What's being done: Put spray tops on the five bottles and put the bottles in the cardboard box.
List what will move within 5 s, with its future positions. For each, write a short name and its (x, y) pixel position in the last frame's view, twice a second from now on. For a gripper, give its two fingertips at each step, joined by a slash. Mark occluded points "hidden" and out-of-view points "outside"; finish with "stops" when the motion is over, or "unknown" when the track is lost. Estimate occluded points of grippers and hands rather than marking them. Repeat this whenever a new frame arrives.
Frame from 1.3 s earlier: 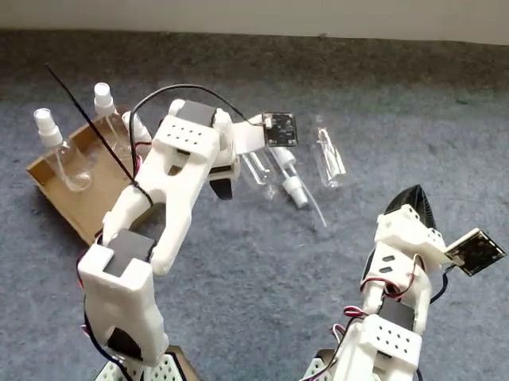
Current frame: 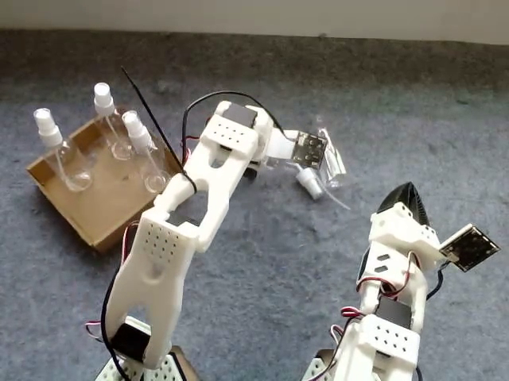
clear plastic bottle: (266, 154) (274, 149) (282, 144) (288, 134) (271, 146) (244, 183) (239, 202) (241, 200) (230, 195) (219, 187) (218, 183)
left gripper: (239, 168)/(251, 179) (249, 157)/(270, 170) (260, 146)/(288, 161) (267, 130)/(304, 148) (246, 140)/(291, 160) (220, 174)/(268, 195) (216, 194)/(265, 212) (225, 189)/(269, 209) (215, 185)/(260, 202) (203, 175)/(250, 192) (201, 170)/(248, 187)
right gripper: (406, 183)/(411, 182) (403, 182)/(408, 181) (400, 181)/(405, 180) (398, 180)/(402, 179) (398, 180)/(402, 179) (380, 182)/(385, 181) (365, 186)/(370, 185) (350, 165)/(357, 163) (321, 148)/(341, 145) (300, 153)/(334, 143) (293, 169)/(331, 150)

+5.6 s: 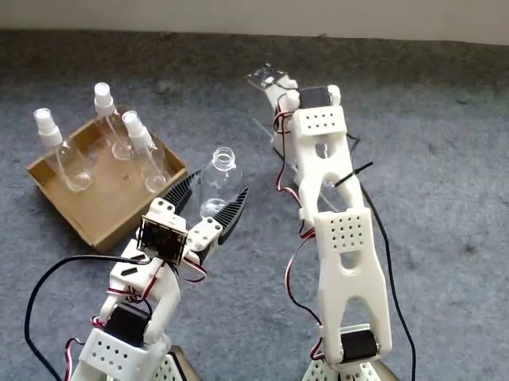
clear plastic bottle: (218, 183) (218, 183) (218, 184) (219, 185) (219, 185) (235, 199) (235, 199) (243, 206) (251, 211) (259, 214) (268, 223)
white spray top with tube: (313, 188) (315, 184) (309, 178) (305, 179) hidden hidden hidden hidden (370, 84) (352, 144) (340, 166)
white spray top with tube: (285, 149) (282, 177) stops
left gripper: (201, 170)/(248, 187) (201, 170)/(248, 187) (202, 171)/(248, 188) (202, 171)/(248, 189) (202, 171)/(248, 190) (220, 185)/(265, 206) (220, 185)/(265, 206) (230, 189)/(273, 213) (238, 194)/(281, 219) (243, 200)/(289, 224) (253, 209)/(298, 235)
right gripper: (291, 176)/(324, 156) (289, 178)/(313, 161) (286, 176)/(304, 162) (287, 169)/(302, 157) (294, 146)/(310, 134) (313, 97)/(331, 87) (344, 49)/(367, 42) (358, 36)/(386, 33) (358, 55)/(389, 52) (338, 120)/(370, 114) (326, 145)/(360, 138)

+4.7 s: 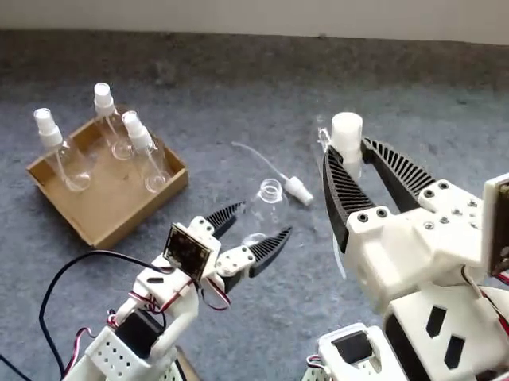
clear plastic bottle: (262, 215) (272, 229) (282, 242) (290, 253) (291, 253) (289, 251) (279, 243) stops
white spray top with tube: (344, 168) (338, 164) (331, 160) (330, 156) (348, 155) (334, 170) (303, 202) (297, 210) (291, 217) stops
left gripper: (246, 202)/(292, 226) (259, 213)/(302, 241) (271, 225)/(313, 256) (282, 234)/(321, 268) (282, 234)/(321, 268) (279, 232)/(319, 266) (269, 222)/(311, 257) (268, 221)/(311, 255) stops
right gripper: (329, 146)/(363, 138) (324, 145)/(358, 137) (320, 144)/(352, 136) (321, 142)/(354, 136) (342, 141)/(377, 139) (328, 157)/(361, 155) (298, 192)/(326, 189) (290, 207)/(319, 199) (283, 222)/(312, 209) (309, 218)/(334, 206) (352, 206)/(363, 204)

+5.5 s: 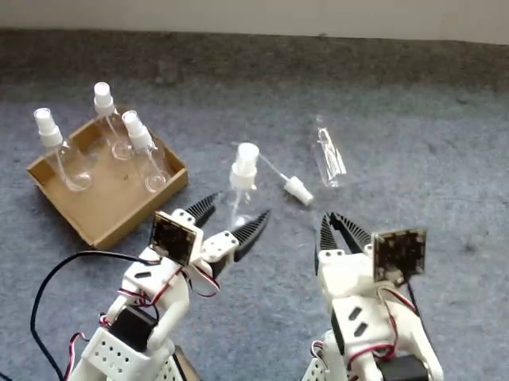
clear plastic bottle: (242, 203) (158, 179) (104, 170) (90, 164) (90, 159) (91, 158) (92, 161) (94, 164) (96, 170) (95, 164) (97, 163)
white spray top with tube: (243, 177) (158, 149) (99, 142) (81, 136) (81, 129) (83, 128) (85, 132) (87, 135) (87, 143) (87, 137) (88, 135)
left gripper: (222, 191)/(270, 210) (139, 171)/(189, 171) (81, 164)/(134, 156) (62, 159)/(119, 146) (64, 158)/(118, 147) (67, 160)/(119, 151) (69, 163)/(119, 153) (72, 165)/(119, 156) (76, 167)/(122, 158) (74, 162)/(120, 152) (77, 162)/(121, 151)
right gripper: (326, 214)/(332, 212) (309, 212)/(315, 211) (306, 218)/(312, 217) (306, 218)/(312, 217) (306, 216)/(312, 216) (306, 213)/(312, 212) (307, 210)/(312, 209) stops

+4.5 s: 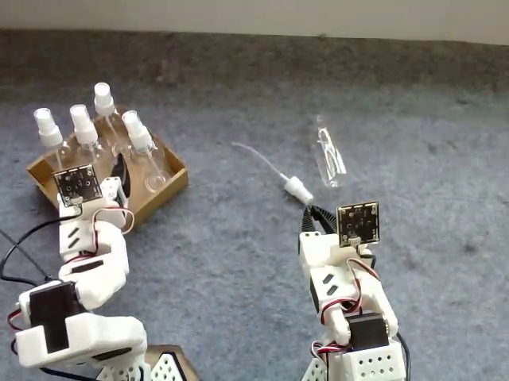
clear plastic bottle: (95, 164) (97, 163) (98, 162) (100, 163) (103, 172) (105, 176) (106, 180) (108, 183) (108, 183) (111, 179) (104, 162)
white spray top with tube: (87, 137) (88, 135) (89, 134) (91, 135) (94, 146) (95, 151) (98, 156) (100, 160) (99, 160) (103, 155) (79, 122)
left gripper: (74, 162)/(120, 152) (77, 162)/(121, 151) (79, 162)/(122, 150) (82, 164)/(124, 151) (84, 169)/(126, 157) (85, 172)/(128, 160) (87, 174)/(129, 162) (88, 177)/(130, 164) (88, 177)/(130, 164) (91, 178)/(134, 167) (92, 176)/(135, 167)

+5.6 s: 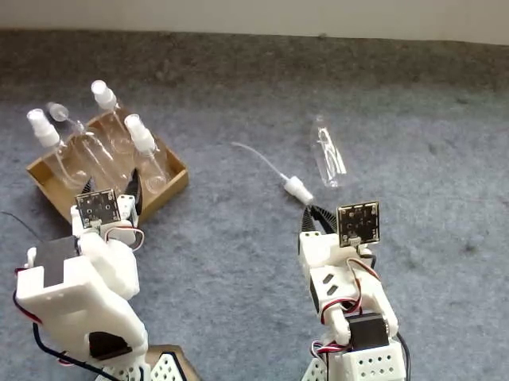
clear bottle with spray top: (148, 156) (154, 153) (135, 149) (125, 144) stops
clear bottle with spray top: (114, 119) (114, 118) (114, 112) (114, 101) stops
left gripper: (91, 177)/(136, 167) (90, 183)/(150, 176) (85, 189)/(149, 184) (77, 189)/(144, 182) (89, 184)/(156, 181) (90, 180)/(157, 178) (87, 176)/(155, 175) (85, 173)/(153, 172) (82, 167)/(151, 165) (87, 165)/(168, 164) (102, 165)/(195, 166)

